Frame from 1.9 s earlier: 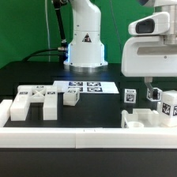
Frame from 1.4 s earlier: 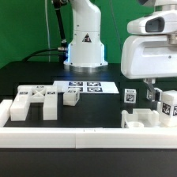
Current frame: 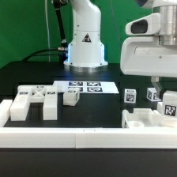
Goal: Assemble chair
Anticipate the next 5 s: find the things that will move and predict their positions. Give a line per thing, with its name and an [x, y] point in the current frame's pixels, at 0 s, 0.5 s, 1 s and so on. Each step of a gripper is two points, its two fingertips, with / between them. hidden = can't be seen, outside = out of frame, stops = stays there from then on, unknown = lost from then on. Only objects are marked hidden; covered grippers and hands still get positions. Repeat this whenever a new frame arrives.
gripper: [165, 99]/outside [167, 99]/outside [160, 97]/outside [158, 100]/outside [159, 102]/outside [164, 102]/outside [166, 102]/outside [164, 102]/outside [166, 101]/outside [158, 100]/outside [158, 100]/outside

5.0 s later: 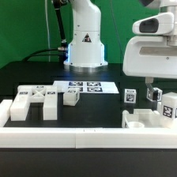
gripper: [158, 100]/outside [158, 102]/outside [160, 102]/outside [166, 102]/outside [165, 101]/outside [165, 101]/outside [166, 100]/outside [156, 99]/outside [155, 100]/outside [156, 102]/outside [164, 102]/outside

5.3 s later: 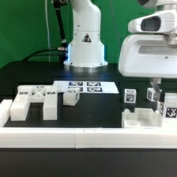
white chair leg: [170, 111] [165, 110] [161, 110] stops
white chair seat: [149, 123] [145, 121] [142, 121] stops
gripper: [164, 101]/outside [158, 100]/[175, 102] [151, 97]/[174, 101] [133, 77]/[168, 79] [117, 74]/[151, 76] [74, 71]/[107, 73] [57, 77]/[86, 79] [56, 78]/[85, 80] [53, 80]/[79, 81] [56, 84]/[83, 82] [56, 84]/[82, 84]

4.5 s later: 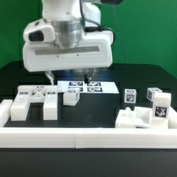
gripper: [56, 84]/[83, 82] [56, 84]/[82, 84] [56, 87]/[82, 86] [61, 91]/[85, 91] [61, 91]/[86, 92] [62, 91]/[87, 92] [63, 92]/[88, 92] [61, 91]/[85, 92] [60, 91]/[85, 91] [62, 91]/[87, 92] [62, 94]/[87, 94]

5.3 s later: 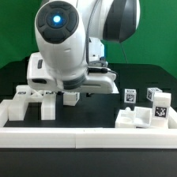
white chair leg: [72, 96] [72, 96] [75, 96] [80, 94] [93, 74] [93, 77] [98, 73] [96, 78] [106, 82] [113, 83] [121, 84]
gripper: [61, 94]/[86, 95] [62, 95]/[86, 96] [68, 96]/[80, 96] [73, 94]/[84, 95] [87, 75]/[99, 76] [87, 77]/[99, 78] [91, 69]/[105, 69] [89, 73]/[102, 74] [103, 72]/[118, 73] [108, 73]/[122, 74] [117, 76]/[132, 76]

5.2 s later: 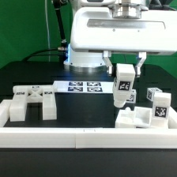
white chair leg: [124, 85] [125, 90] [127, 95] [129, 98] [126, 99] [129, 100] [130, 103] [130, 104] [129, 105] [130, 106] [131, 106]
gripper: [116, 76]/[131, 77] [116, 79]/[132, 80] [120, 86]/[136, 87] [122, 88]/[137, 89] [118, 89]/[133, 90] [123, 91]/[137, 92] [123, 94]/[137, 95] [123, 95]/[137, 97] [122, 96]/[136, 98] [112, 95]/[145, 98] [112, 91]/[144, 94]

